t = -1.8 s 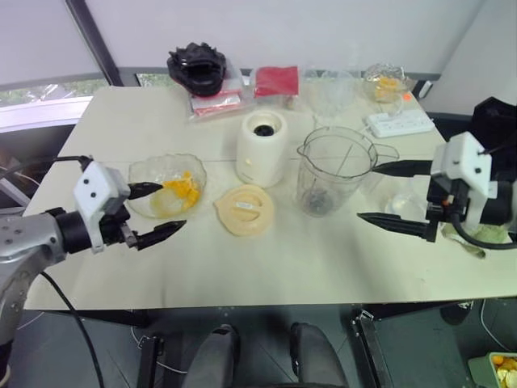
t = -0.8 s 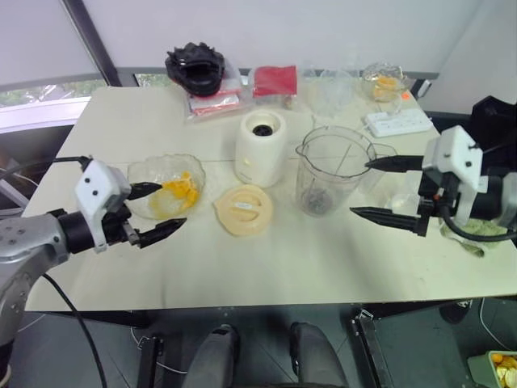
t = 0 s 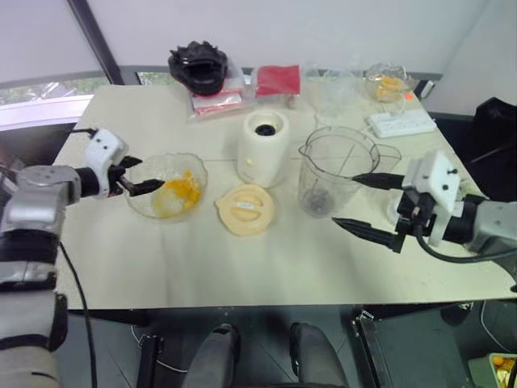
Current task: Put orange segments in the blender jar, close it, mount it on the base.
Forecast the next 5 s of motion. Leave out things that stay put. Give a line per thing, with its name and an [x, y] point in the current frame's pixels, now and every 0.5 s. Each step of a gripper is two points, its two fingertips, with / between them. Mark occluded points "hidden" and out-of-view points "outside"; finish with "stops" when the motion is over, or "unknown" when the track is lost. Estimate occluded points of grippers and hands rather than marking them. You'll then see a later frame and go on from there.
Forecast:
orange segments: [183, 185] [184, 183] [184, 183] [184, 183] [185, 182] [185, 181] [184, 174] [172, 158] [180, 120] [206, 71] [331, 11]
left gripper: [143, 161]/[165, 183] [156, 173]/[177, 192] [166, 179]/[187, 196] [174, 179]/[195, 189] [174, 180]/[192, 189] [174, 181]/[189, 188] [179, 179]/[184, 183] [172, 157]/[176, 159] [184, 111]/[188, 114] [213, 58]/[216, 61] [335, 0]/[338, 0]
right gripper: [351, 179]/[331, 218] [355, 187]/[332, 226] [359, 190]/[334, 229] [357, 188]/[333, 228] [358, 186]/[333, 226] [358, 185]/[334, 224] [357, 183]/[333, 222] [352, 182]/[330, 222] [348, 183]/[327, 223] [346, 185]/[324, 223] [356, 199]/[326, 234]

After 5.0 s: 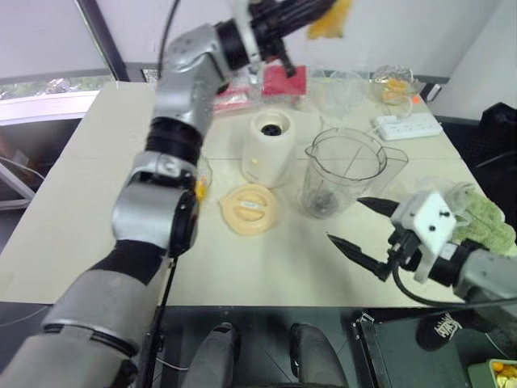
orange segments: [331, 11] [361, 87] [339, 151] [331, 172] [322, 194] [318, 202] [318, 202] [317, 203] [316, 202] stops
clear blender jar: [341, 173] [338, 172] [339, 172] [339, 172] [339, 172] [339, 172] [338, 173] [336, 174] [334, 173] [332, 173] [330, 172]
clear plastic measuring cup: [428, 205] [426, 204] [427, 205] [427, 205] [427, 205] [427, 205] [425, 205] [423, 205] [421, 204] [419, 203] [418, 201]
left gripper: [335, 0]/[338, 0] [375, 78]/[376, 81] [350, 149]/[351, 152] [344, 146]/[342, 165] [338, 144]/[334, 178] [322, 107]/[326, 145] [272, 162]/[280, 193] [263, 193]/[277, 223] [261, 197]/[276, 228] [257, 197]/[272, 228] [254, 197]/[268, 229]
right gripper: [356, 199]/[326, 234] [389, 220]/[351, 249] [389, 229]/[349, 255] [388, 230]/[346, 254] [386, 231]/[342, 253] [405, 228]/[357, 247] [457, 221]/[405, 229] [475, 220]/[434, 225] [474, 216]/[440, 221] [471, 212]/[442, 216] [469, 207]/[444, 212]

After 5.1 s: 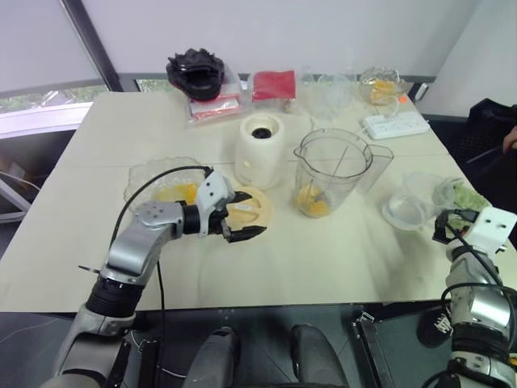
clear plastic measuring cup: [418, 201] [425, 205] [430, 205] [445, 161] [443, 115] [421, 102] [415, 103] [413, 109] [413, 110] [451, 127] [442, 162]
left gripper: [252, 196]/[267, 228] [252, 194]/[267, 226] [254, 190]/[269, 221] [258, 177]/[278, 205] [258, 168]/[280, 195] [258, 172]/[280, 200] [262, 175]/[282, 205] [260, 175]/[280, 206] [258, 177]/[278, 208] [255, 180]/[274, 211] [251, 181]/[270, 212]
right gripper: [467, 206]/[444, 211] [461, 205]/[453, 206] [464, 202]/[458, 204] [478, 165]/[471, 167] [484, 117]/[478, 119] [466, 82]/[461, 86] [454, 81]/[450, 86] [447, 84]/[443, 89] [456, 94]/[451, 98] [490, 130]/[484, 133] [475, 175]/[469, 178]

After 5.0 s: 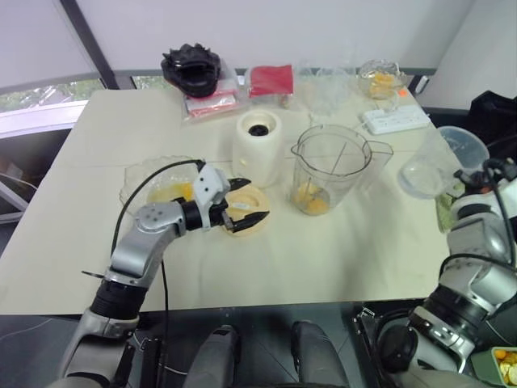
clear blender jar: [328, 170] [325, 169] [324, 169] [324, 169] [326, 170] [331, 170] [336, 171] stops
beige blender lid: [243, 210] [241, 211] [241, 211] [241, 211] [242, 211] [245, 210] [248, 209] [249, 209] [250, 211] [248, 215] [254, 194]
clear plastic measuring cup: [442, 162] [421, 196] [425, 201] [424, 203] [425, 205] [428, 207] [433, 210] [436, 211] [437, 212] [437, 212] [433, 210]
left gripper: [251, 181]/[270, 212] [245, 182]/[263, 213] [245, 182]/[263, 214] [248, 184]/[267, 216] [250, 186]/[268, 217] [245, 180]/[256, 210] [244, 180]/[250, 208] [247, 192]/[248, 215] [249, 201]/[250, 213] [250, 210]/[251, 217] [258, 189]/[258, 197]
right gripper: [475, 175]/[469, 178] [452, 200]/[446, 203] [460, 205]/[452, 208] [467, 212]/[446, 216] [477, 227]/[443, 234] [423, 227]/[396, 235] [372, 222]/[351, 234] [372, 218]/[349, 230] [375, 217]/[352, 229] [377, 213]/[354, 224] [388, 208]/[364, 212]

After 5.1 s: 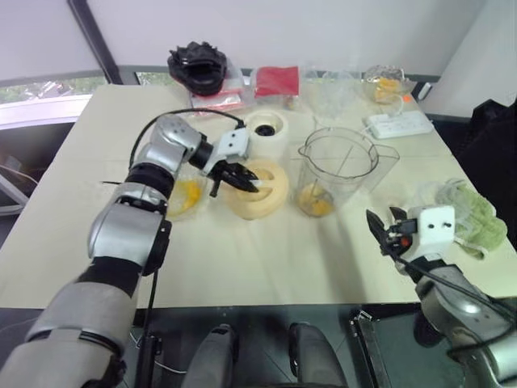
orange segments: [315, 200] [312, 200] [310, 199] [306, 197] [306, 197] [314, 196] [300, 205] [273, 223] stops
clear blender jar: [334, 171] [331, 170] [328, 170] [325, 169] [323, 169] [330, 167] [317, 174] [274, 193] stops
beige blender lid: [256, 188] [252, 179] [250, 175] [247, 168] [249, 153] [250, 152] [256, 134] [279, 120] [274, 164] [275, 174] [275, 174]
clear plastic measuring cup: [431, 209] [428, 207] [426, 206] [422, 205] stops
left gripper: [259, 183]/[259, 192] [253, 174]/[253, 182] [251, 168]/[252, 177] [248, 160]/[251, 169] [248, 145]/[252, 155] [250, 145]/[254, 155] [254, 124]/[258, 136] [277, 109]/[281, 123] [276, 154]/[275, 167] [279, 166]/[278, 177] [279, 165]/[279, 175]
right gripper: [390, 207]/[367, 209] [394, 184]/[357, 188] [393, 170]/[361, 175] [383, 167]/[357, 174] [378, 168]/[356, 174] [376, 167]/[368, 169] [360, 175]/[353, 178] [325, 184]/[317, 187] stops

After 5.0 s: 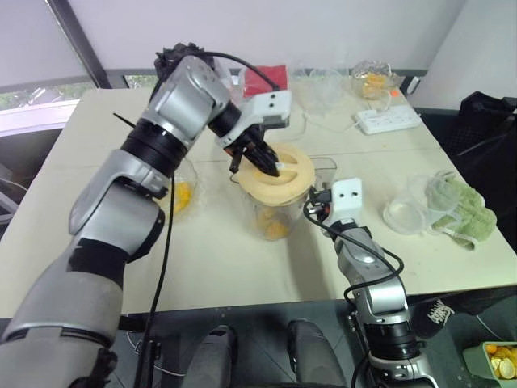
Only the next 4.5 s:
orange segments: [272, 223] [261, 219] [257, 217] [257, 217] [258, 217] [259, 218] [275, 199] [284, 121] [256, 115] [249, 110]
clear blender jar: [274, 195] [260, 191] [255, 188] [254, 188] [254, 187] [257, 189] [277, 166] [289, 72] [258, 73] [250, 71]
beige blender lid: [275, 174] [259, 172] [252, 169] [252, 169] [249, 165] [251, 171] [275, 136] [290, 17] [257, 21] [246, 18]
clear plastic measuring cup: [420, 205] [408, 200] [404, 199] [403, 200] [406, 201] [408, 201] [416, 204] [419, 205] stops
left gripper: [279, 165]/[279, 175] [259, 164]/[261, 173] [252, 162]/[255, 170] [251, 162]/[254, 171] [253, 133]/[250, 167] [234, 74]/[263, 86] [178, 144]/[207, 164] [191, 181]/[222, 198] [180, 186]/[214, 201] [173, 189]/[209, 203]
right gripper: [324, 187]/[317, 189] [307, 175]/[296, 179] [302, 172]/[289, 176] [303, 173]/[288, 177] [304, 171]/[289, 175] [306, 173]/[292, 177] [330, 151]/[316, 154] [353, 54]/[340, 58] [310, 50]/[300, 54] [300, 50]/[290, 54]

